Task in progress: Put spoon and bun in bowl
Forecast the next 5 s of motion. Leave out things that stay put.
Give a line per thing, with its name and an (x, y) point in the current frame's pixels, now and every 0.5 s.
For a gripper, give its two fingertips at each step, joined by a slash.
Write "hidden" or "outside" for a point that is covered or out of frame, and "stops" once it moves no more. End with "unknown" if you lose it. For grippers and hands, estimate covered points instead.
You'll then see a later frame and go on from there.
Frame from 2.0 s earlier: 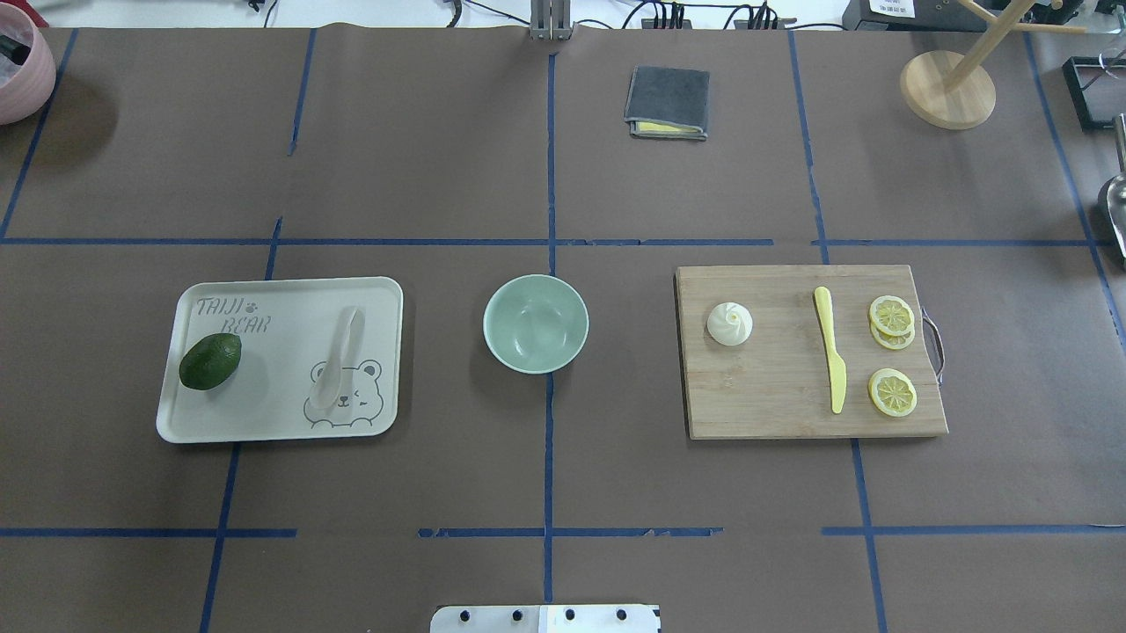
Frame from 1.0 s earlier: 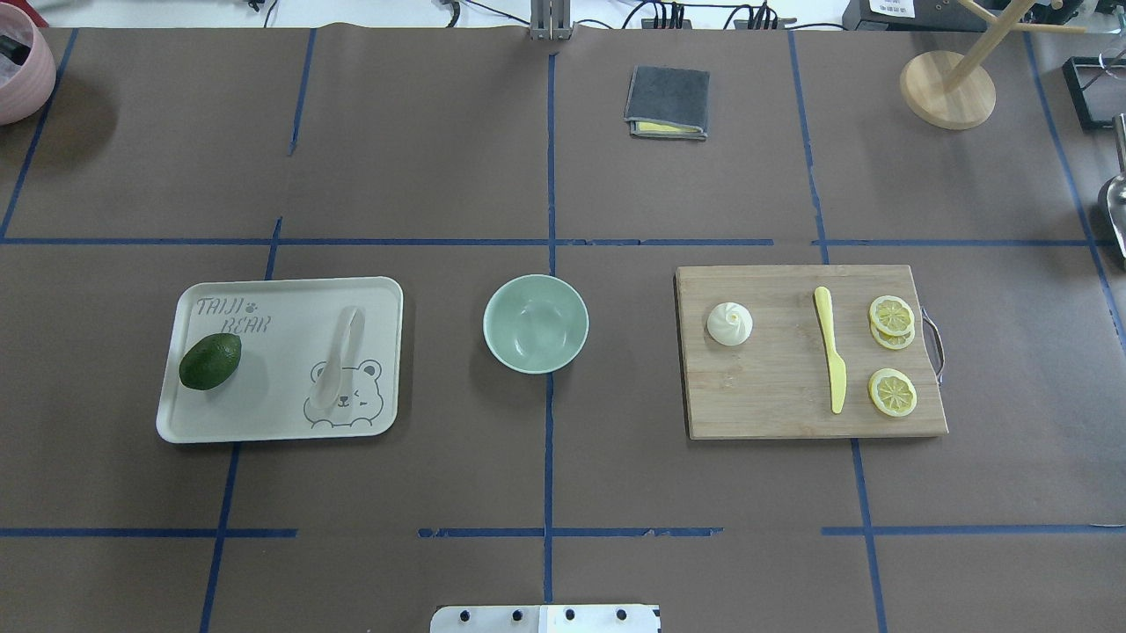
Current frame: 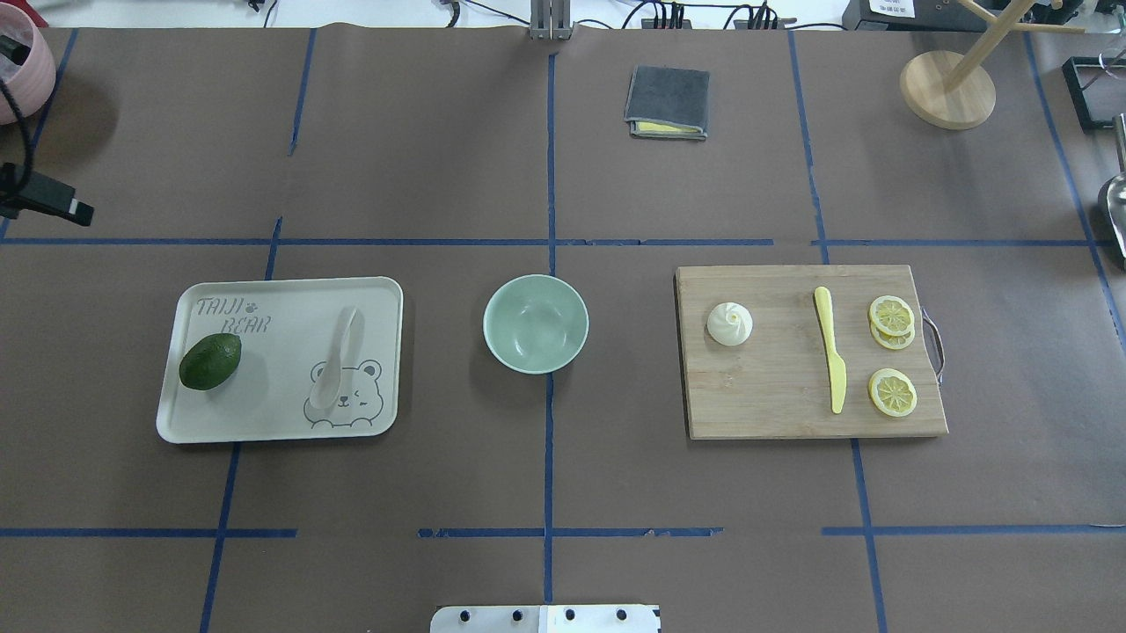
white soup spoon: (336, 360) (336, 360) (336, 360) (336, 360) (336, 360) (336, 360) (336, 360) (337, 360) (338, 359) (355, 325) (402, 306)
robot's left gripper: (59, 217)/(127, 223) (221, 276)/(289, 274) (288, 325)/(354, 322) (302, 335)/(362, 333) (308, 335)/(362, 334) (314, 339)/(362, 338) (319, 345)/(362, 345) (334, 346)/(351, 345) (335, 341)/(347, 341) (343, 309)/(355, 309) (398, 285)/(410, 283)
robot's right gripper: outside (1103, 157)/outside (1051, 154)/(1121, 158) (1008, 155)/(1079, 161) (985, 159)/(1056, 165) (972, 158)/(1043, 166) (950, 172)/(1021, 177) (887, 193)/(958, 195) (794, 228)/(864, 230) (720, 285)/(787, 284) (706, 300)/(770, 298)

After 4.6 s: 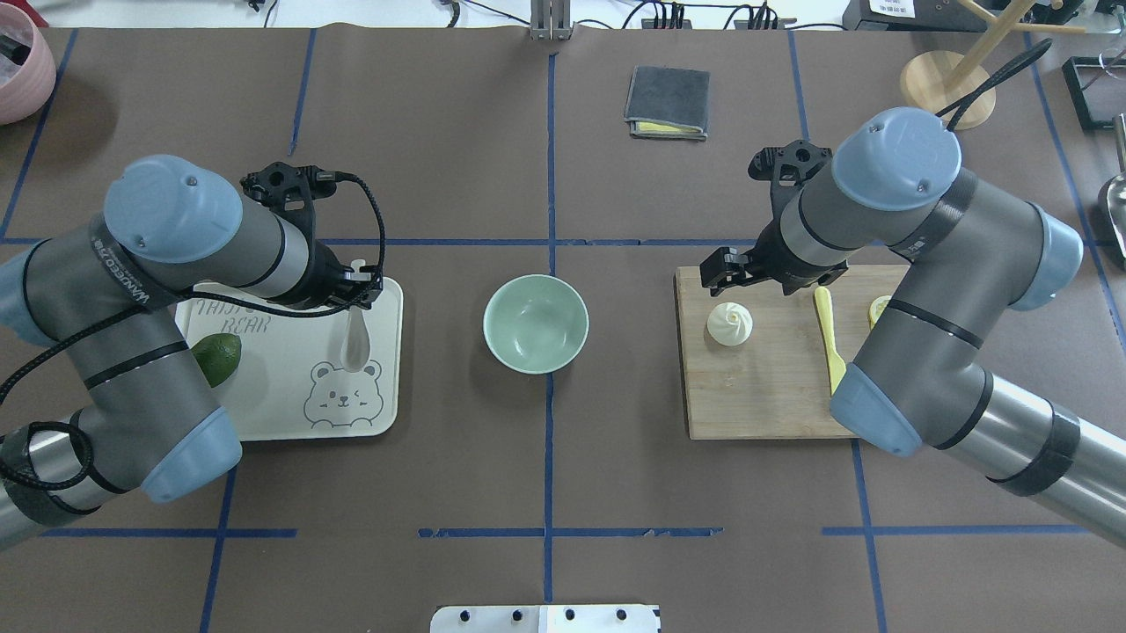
white soup spoon: (357, 320) (409, 304) (461, 288) (492, 280) (514, 293) (532, 304) stops
white steamed bun: (728, 324) (728, 324) (728, 324) (728, 324) (725, 322) (727, 313) (718, 304) (683, 293) (623, 302) (562, 312) (519, 322)
robot's left gripper: (350, 305)/(362, 304) (405, 283)/(417, 280) (446, 266)/(458, 262) (479, 256)/(491, 252) (501, 270)/(512, 266) (521, 276)/(532, 272) (500, 280)/(545, 261) (441, 254)/(507, 234) (335, 203)/(408, 195) (279, 179)/(353, 179) (268, 179)/(342, 180)
robot's right gripper: (717, 288)/(783, 287) (705, 303)/(769, 300) (702, 319)/(761, 316) (705, 323)/(755, 320) (723, 321)/(734, 320) (723, 310)/(734, 310) (720, 303)/(727, 303) (680, 283)/(688, 283) (592, 289)/(599, 290) (533, 311)/(541, 311) (500, 305)/(550, 308)

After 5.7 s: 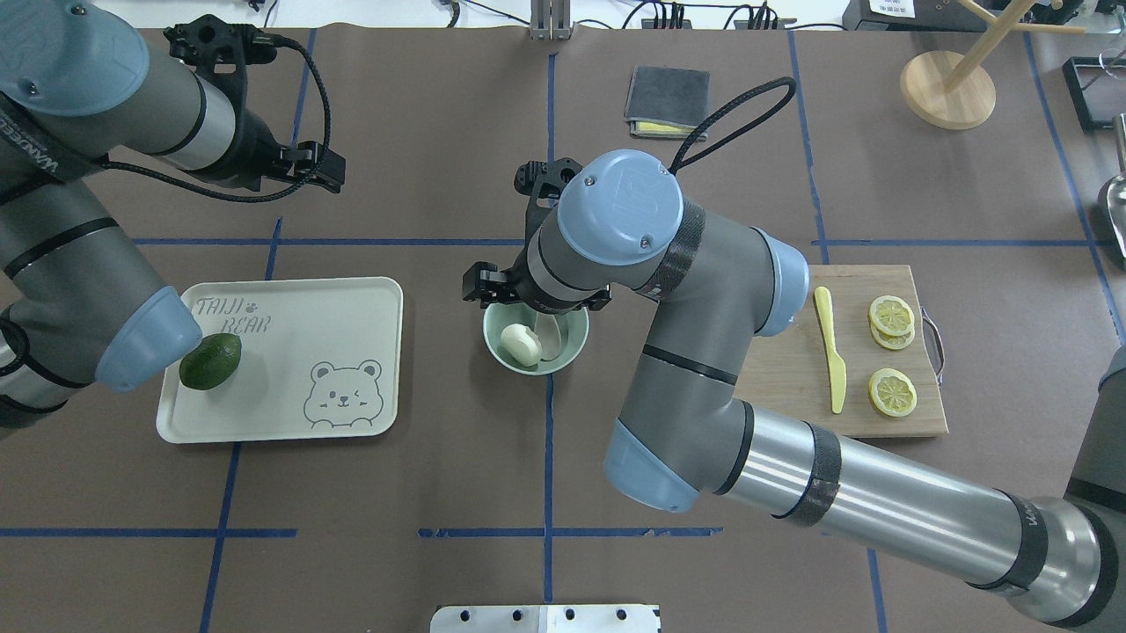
robot's left gripper: (261, 182)/(335, 185) (237, 177)/(311, 181) (121, 157)/(196, 170) outside outside outside outside outside outside outside outside
robot's right gripper: (488, 299)/(559, 304) (518, 272)/(590, 280) (640, 242)/(712, 238) (781, 211)/(850, 198) (965, 207)/(1031, 187) (1122, 221)/outside outside outside outside outside outside

